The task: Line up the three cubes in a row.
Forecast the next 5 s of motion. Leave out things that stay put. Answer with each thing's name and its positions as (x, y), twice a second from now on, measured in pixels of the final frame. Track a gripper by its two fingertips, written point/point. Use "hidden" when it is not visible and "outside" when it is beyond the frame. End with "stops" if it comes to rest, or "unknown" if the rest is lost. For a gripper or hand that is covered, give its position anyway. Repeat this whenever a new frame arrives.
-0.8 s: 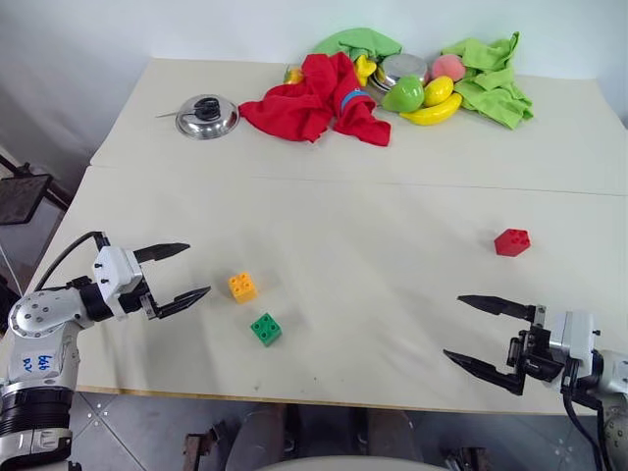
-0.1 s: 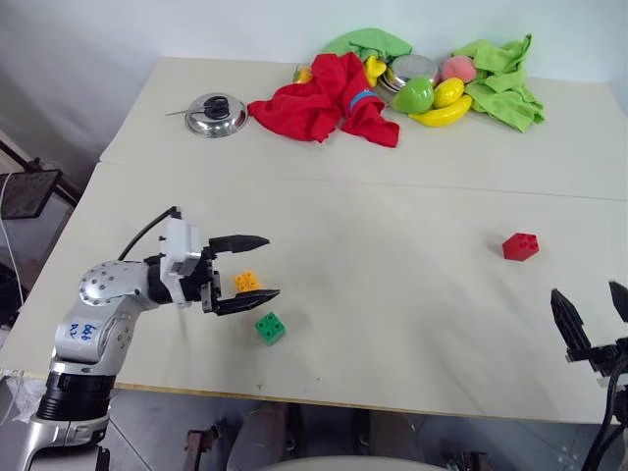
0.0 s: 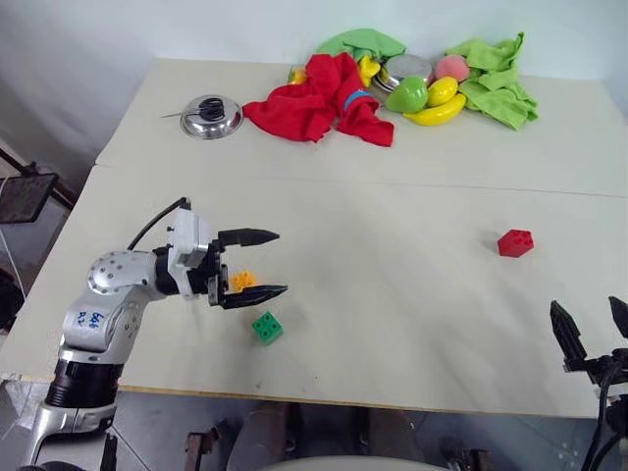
red cube: (515, 243) (514, 241) (518, 244) (456, 259) (418, 261) (407, 259) (410, 261) (412, 262) (415, 263) stops
green cube: (267, 328) (266, 329) (268, 329) (264, 329) (263, 329) (262, 328) (265, 328) (266, 329) (269, 329) (288, 308) (314, 274)
left gripper: (280, 235)/(289, 287) (289, 237)/(297, 287) (283, 238)/(292, 287) (279, 236)/(289, 285) (271, 237)/(282, 286) (222, 231)/(241, 274) (155, 262)/(180, 295) (196, 305)/(217, 349) (254, 317)/(275, 360) (280, 296)/(295, 330) (308, 262)/(312, 292)
right gripper: (609, 296)/(553, 300) (577, 224)/(529, 227) (525, 238)/(500, 242) (456, 248)/(445, 268) (414, 249)/(409, 274) (415, 229)/(415, 271) (409, 257)/(416, 319) (425, 286)/(430, 347) (445, 293)/(447, 351) (453, 297)/(453, 355) (461, 296)/(458, 354)

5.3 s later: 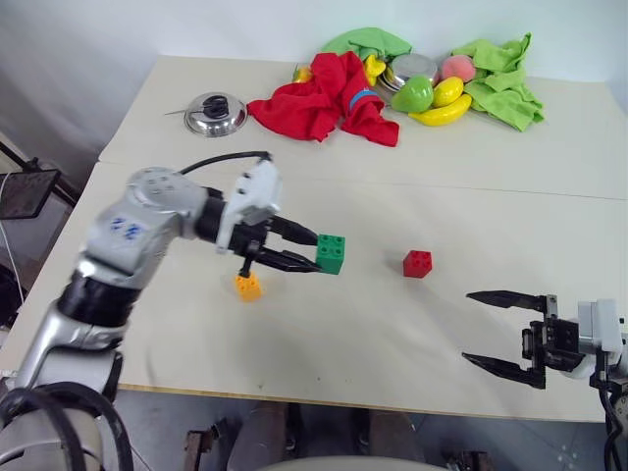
green cube: (330, 254) (360, 255) (361, 248) (358, 250) (345, 248) (346, 249) (350, 249) (350, 249) (347, 249) stops
orange cube: (247, 286) (253, 284) (255, 283) (250, 283) (238, 287) (240, 287) (245, 285) (253, 281) (289, 254) (293, 245) (289, 246)
left gripper: (325, 241)/(322, 269) (353, 245)/(352, 265) (355, 238)/(354, 258) (340, 217)/(337, 259) (233, 210)/(239, 256) (163, 280)/(181, 321) (215, 274)/(230, 312) (249, 272)/(260, 291) (286, 243)/(292, 264) (285, 230)/(288, 257) (247, 237)/(252, 277)
right gripper: (466, 295)/(461, 353) (483, 275)/(462, 331) (486, 281)/(461, 332) (487, 284)/(465, 334) (462, 276)/(448, 329) (423, 280)/(419, 341) (435, 285)/(429, 343) (446, 293)/(436, 348) (459, 293)/(445, 347) (464, 295)/(446, 349) (470, 290)/(452, 343)

